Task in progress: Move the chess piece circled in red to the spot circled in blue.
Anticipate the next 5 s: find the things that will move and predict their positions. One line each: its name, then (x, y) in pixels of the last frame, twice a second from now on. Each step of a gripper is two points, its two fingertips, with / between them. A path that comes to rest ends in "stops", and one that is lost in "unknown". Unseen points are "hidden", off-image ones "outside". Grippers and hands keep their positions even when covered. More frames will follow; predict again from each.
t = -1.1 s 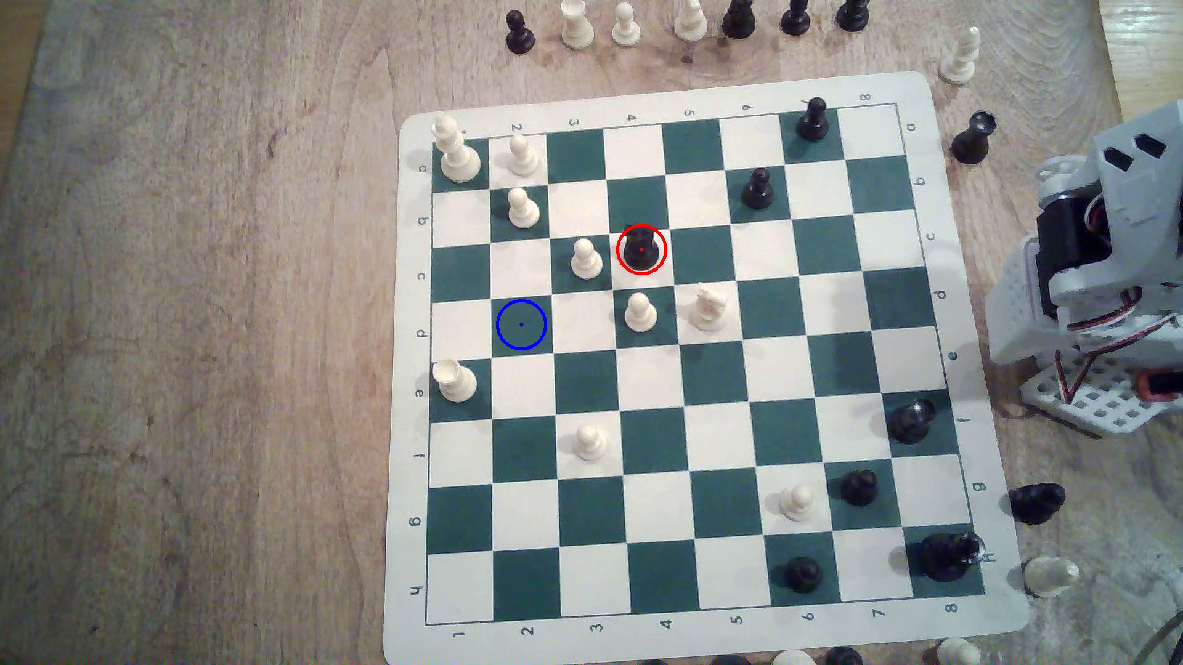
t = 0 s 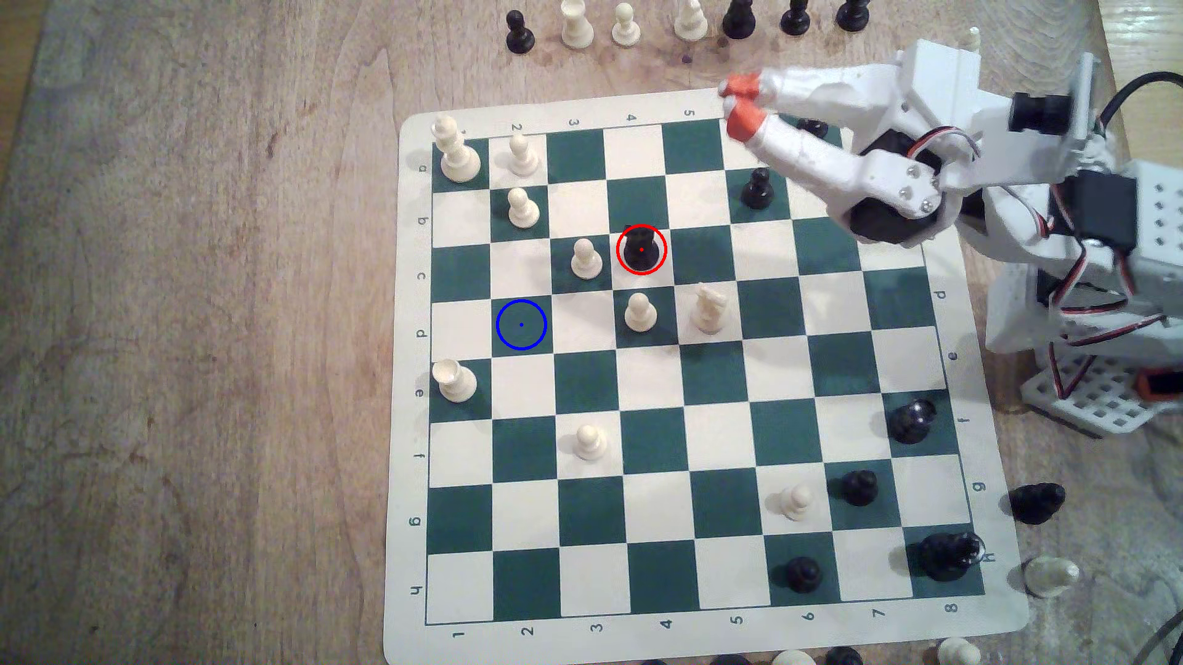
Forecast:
gripper: (714, 95)/(714, 95) (717, 187)/(717, 187) (691, 182)/(690, 190) (656, 208)/(657, 226) (658, 244)/(659, 265) (651, 234)/(654, 256) (648, 231)/(651, 252) (629, 230)/(630, 249) (642, 233)/(642, 240) (652, 236)/(653, 241) (591, 232)/(592, 238)

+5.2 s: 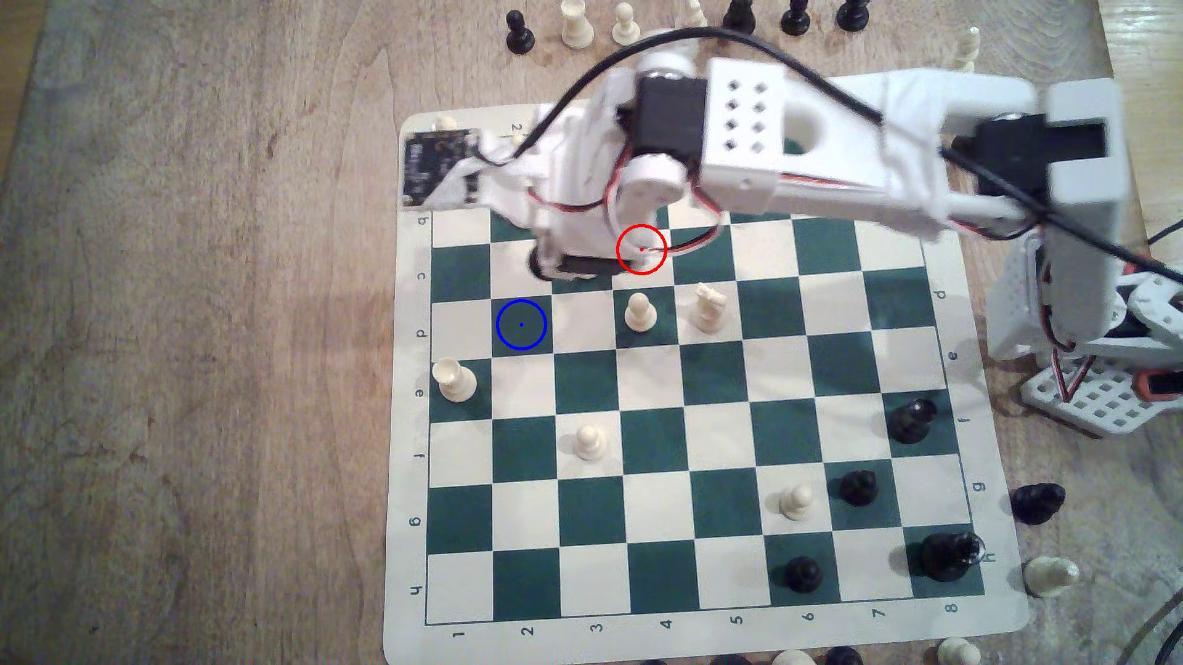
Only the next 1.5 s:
gripper: (558, 252)/(559, 257) (531, 275)/(531, 280) (514, 299)/(514, 304) (525, 315)/(526, 320)

